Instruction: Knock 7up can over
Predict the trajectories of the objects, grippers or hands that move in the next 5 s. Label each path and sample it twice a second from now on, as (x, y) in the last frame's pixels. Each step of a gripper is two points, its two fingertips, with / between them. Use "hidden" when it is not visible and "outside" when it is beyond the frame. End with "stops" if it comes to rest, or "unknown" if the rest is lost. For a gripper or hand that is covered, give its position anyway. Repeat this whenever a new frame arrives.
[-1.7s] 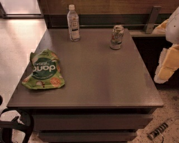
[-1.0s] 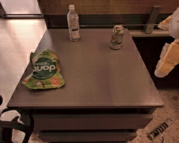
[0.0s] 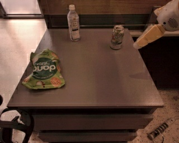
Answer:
robot gripper: (136, 46)/(155, 12) (127, 42)/(149, 16) (123, 41)/(146, 20) (121, 41)/(144, 22) (119, 42)/(140, 23) (118, 44)/(137, 26) (115, 47)/(133, 29) (112, 46)/(129, 31) (111, 43)/(124, 32) (111, 40)/(120, 33) (111, 40)/(119, 34)

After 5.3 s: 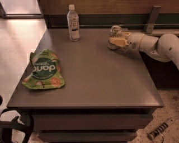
7up soda can: (115, 38) (116, 37) (118, 35) (120, 32) (121, 30) (121, 32) (121, 34) (120, 36) (118, 39) (116, 42) (113, 44)
robot gripper: (110, 40)/(118, 34) (111, 40)/(118, 33) (114, 37)/(120, 31) (115, 35)/(120, 29) (116, 34)/(121, 28) (116, 37)/(120, 30) (116, 39)/(120, 32) (116, 41)/(119, 34) (115, 44)/(117, 37) (112, 47)/(115, 39) (110, 49)/(112, 41)

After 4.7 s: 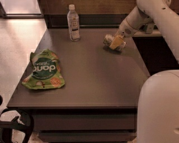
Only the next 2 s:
7up soda can: (115, 43) (112, 44) (111, 45) stops
robot gripper: (111, 48)/(113, 40) (109, 49)/(111, 41) (108, 49)/(110, 41) (107, 50)/(109, 41) (107, 52)/(108, 40)

